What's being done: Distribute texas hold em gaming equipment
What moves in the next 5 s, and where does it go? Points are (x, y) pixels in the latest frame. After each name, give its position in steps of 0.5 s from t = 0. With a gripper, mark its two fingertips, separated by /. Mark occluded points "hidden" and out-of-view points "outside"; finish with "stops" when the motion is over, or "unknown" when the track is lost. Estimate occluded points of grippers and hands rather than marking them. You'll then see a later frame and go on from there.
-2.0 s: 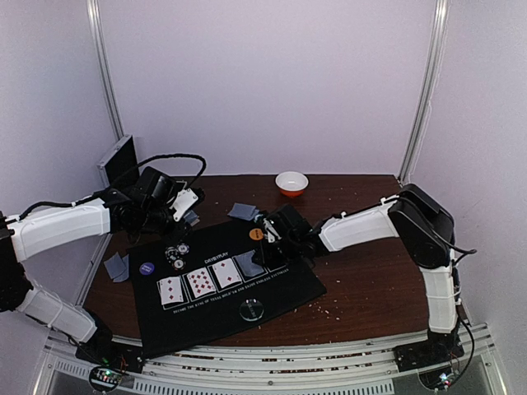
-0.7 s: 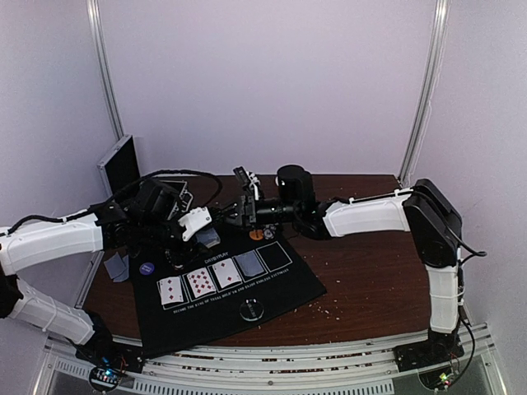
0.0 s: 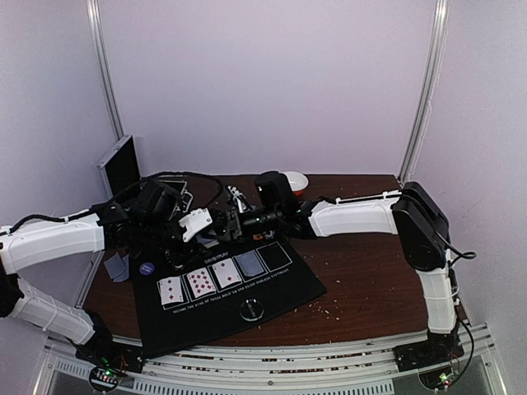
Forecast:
blue-backed playing card: (207, 238) (209, 235) (221, 225) (275, 229) (283, 244) (276, 255) (273, 256) stops
robot's right gripper: (205, 234)/(211, 235) (216, 231)/(218, 231) (228, 223)/(228, 223) (290, 219)/(290, 219) (294, 247)/(294, 247) (290, 260)/(290, 260) (286, 264)/(286, 264) (281, 262)/(284, 267) (298, 242)/(309, 250) (267, 228)/(281, 226) (275, 257)/(278, 256)

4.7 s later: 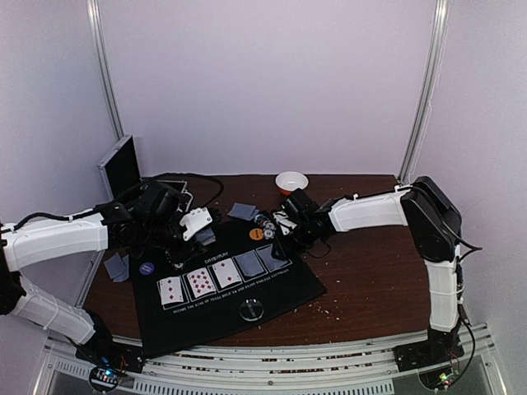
deck of blue-backed cards: (204, 236) (205, 238) (205, 238) (205, 238) (205, 238) (203, 239) (203, 239) (216, 236) (259, 225) (321, 232) (344, 239)
robot's left gripper: (197, 235)/(204, 250) (197, 237)/(205, 251) (197, 237)/(205, 251) (199, 237)/(206, 252) (200, 238)/(207, 252) (196, 239)/(203, 254) (198, 238)/(205, 252) (197, 239)/(204, 253) (193, 227)/(209, 257) (189, 222)/(206, 252) (188, 222)/(205, 251)
robot's right gripper: (273, 255)/(283, 252) (277, 256)/(277, 256) (281, 252)/(281, 252) (264, 237)/(279, 234) (209, 227)/(217, 233) (203, 229)/(209, 235) (206, 234)/(213, 239) (200, 237)/(203, 240) (239, 228)/(240, 229) (345, 233)/(346, 234) (353, 239)/(358, 244)

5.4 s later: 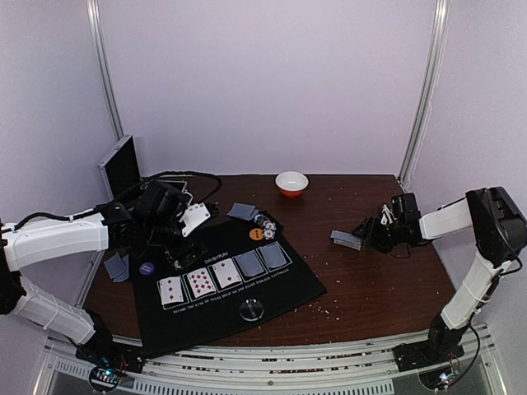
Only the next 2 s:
robot's left gripper: (187, 221)/(204, 251) (132, 187)/(163, 199) (100, 219)/(133, 215) (101, 228)/(132, 228) (107, 219)/(139, 220)
robot's right gripper: (353, 232)/(367, 242) (388, 186)/(413, 196) (405, 215)/(432, 220) (396, 226)/(423, 229) (392, 213)/(418, 216)

